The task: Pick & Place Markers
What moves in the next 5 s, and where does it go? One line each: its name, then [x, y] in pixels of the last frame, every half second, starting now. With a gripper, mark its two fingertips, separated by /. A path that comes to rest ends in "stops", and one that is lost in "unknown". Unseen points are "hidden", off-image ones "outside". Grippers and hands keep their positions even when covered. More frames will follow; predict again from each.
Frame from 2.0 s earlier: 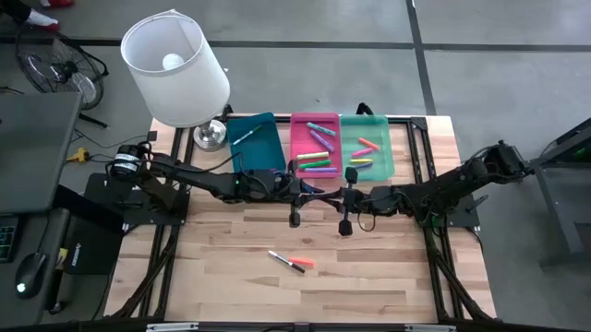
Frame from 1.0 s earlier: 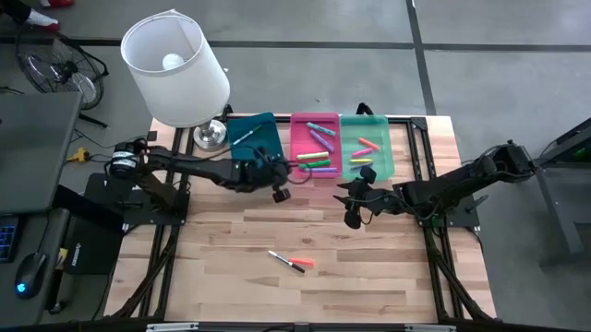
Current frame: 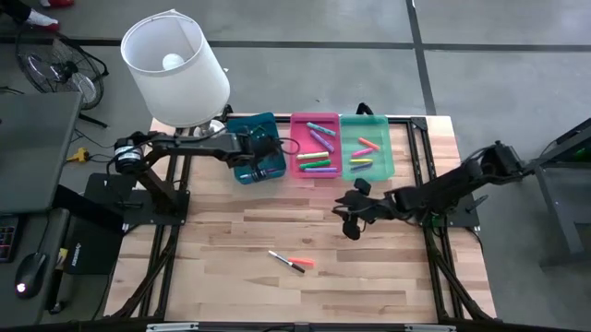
grey marker with blue cap: hidden [251, 158] [251, 158] hidden hidden [246, 136] stops
robot's left gripper: [257, 149]/[258, 151] [257, 152]/[257, 153] [255, 157]/[255, 159] [255, 155]/[255, 160] [252, 145]/[252, 150] [254, 156]/[254, 161] [244, 180]/[245, 185] [245, 201]/[246, 207] [243, 207]/[245, 212] stops
robot's right gripper: [332, 211]/[335, 202] [329, 217]/[332, 208] [329, 217]/[332, 208] [329, 218]/[332, 209] [330, 220]/[332, 211] [330, 231]/[330, 222] [327, 242]/[326, 232] [317, 254]/[317, 244] [309, 265]/[308, 255] stops

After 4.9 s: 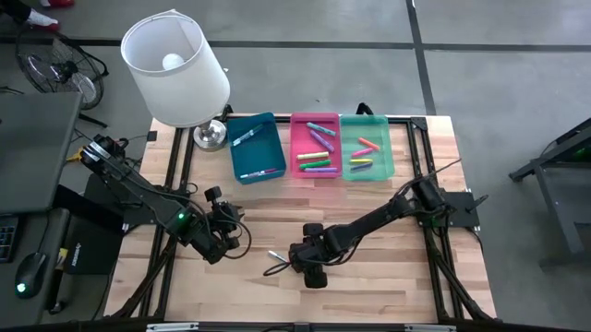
robot's right gripper: [306, 265]/[306, 253] [305, 263]/[305, 252] [298, 261]/[298, 250] [303, 261]/[303, 254] [310, 260]/[309, 257] [315, 259]/[315, 257] [315, 257]/[315, 256] [327, 238]/[327, 236] [341, 222]/[341, 221] [358, 211]/[358, 209] [372, 187]/[373, 185]

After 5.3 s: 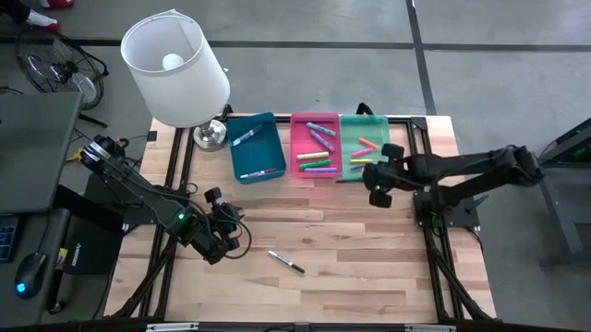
robot's left gripper: [243, 209]/[245, 215] [245, 212]/[247, 218] [246, 213]/[247, 218] [248, 215]/[250, 220] [249, 216]/[251, 221] [265, 227]/[266, 233] [278, 233]/[276, 239] [287, 242]/[283, 254] [286, 253]/[281, 265] stops
robot's right gripper: [374, 174]/[374, 172] [372, 159]/[372, 157] [367, 154]/[367, 152] [364, 157]/[364, 155] [364, 158]/[365, 152] [368, 157]/[370, 148] [371, 172]/[373, 164] [372, 179]/[372, 170] [376, 181]/[377, 173] [375, 186]/[375, 177] [375, 189]/[376, 179]

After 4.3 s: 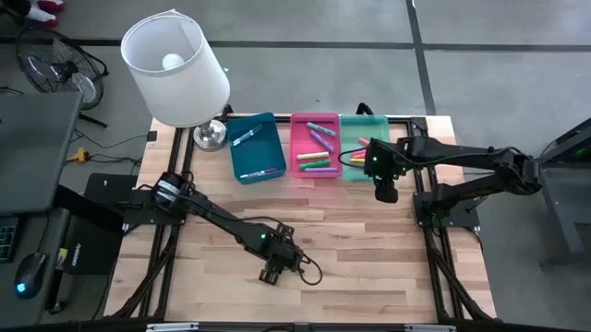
grey marker with black cap: [286, 262] hidden hidden hidden hidden hidden hidden hidden hidden [253, 151] [257, 156]
robot's left gripper: [287, 252]/[283, 263] [284, 254]/[279, 265] [286, 257]/[282, 268] [285, 263]/[283, 268] [282, 268]/[281, 269] [282, 255]/[282, 256] [276, 223]/[275, 224] [269, 180]/[269, 181] [255, 152]/[255, 153] [254, 149]/[255, 150] [258, 151]/[259, 154]
robot's right gripper: [375, 184]/[376, 175] [375, 189]/[375, 180] [376, 189]/[377, 180] [376, 189]/[377, 180] [376, 189]/[377, 180] [377, 192]/[378, 183] [375, 200]/[375, 190] stops

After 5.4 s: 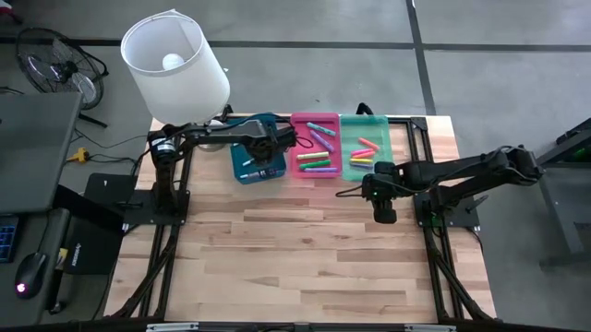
robot's left gripper: [261, 154]/[262, 157] [270, 165]/[271, 168] [271, 181]/[272, 184] [259, 179]/[259, 182] [247, 179]/[247, 182] [243, 179]/[243, 183] [240, 180]/[239, 184] [231, 188]/[230, 193] [233, 181]/[232, 185] stops
robot's right gripper: [373, 201]/[373, 192] [366, 196]/[367, 186] [361, 200]/[362, 191] [362, 197]/[363, 187] [363, 190]/[364, 181] [364, 195]/[364, 185] [366, 196]/[365, 186] [373, 194]/[372, 184] stops

